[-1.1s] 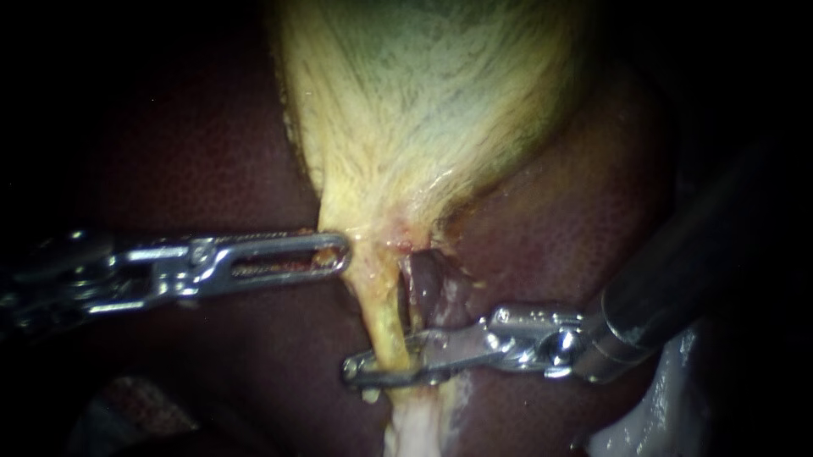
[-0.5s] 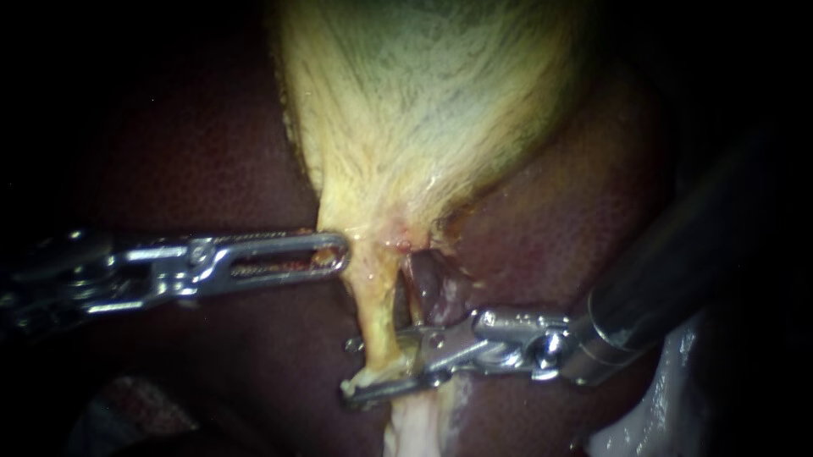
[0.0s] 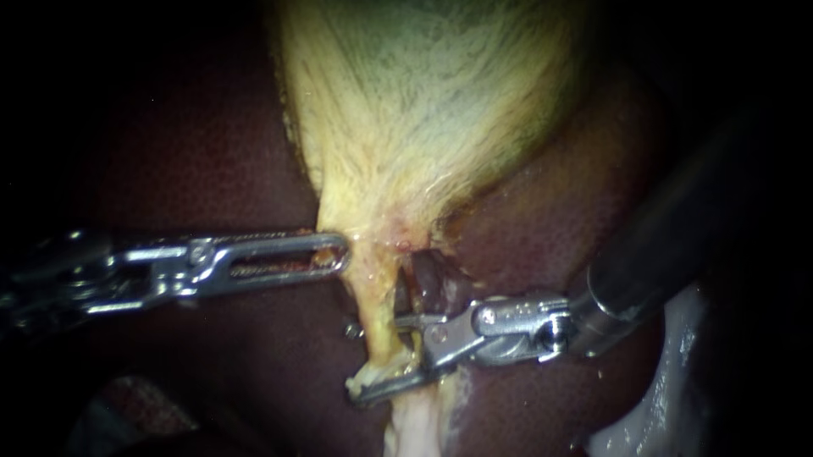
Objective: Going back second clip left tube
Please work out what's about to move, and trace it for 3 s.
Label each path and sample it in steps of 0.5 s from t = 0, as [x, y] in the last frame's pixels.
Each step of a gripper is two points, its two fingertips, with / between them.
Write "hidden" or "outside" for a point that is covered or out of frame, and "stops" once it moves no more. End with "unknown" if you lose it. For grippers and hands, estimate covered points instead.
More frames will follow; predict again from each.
white surgical clip: [380, 373] [387, 374] [364, 385] [362, 374] [381, 363] stops
right gripper: [347, 331]/[352, 400] [356, 334]/[365, 402] [326, 343]/[338, 415] [313, 355]/[332, 428] [379, 297]/[380, 374] [451, 279]/[461, 354] [483, 249]/[490, 329]

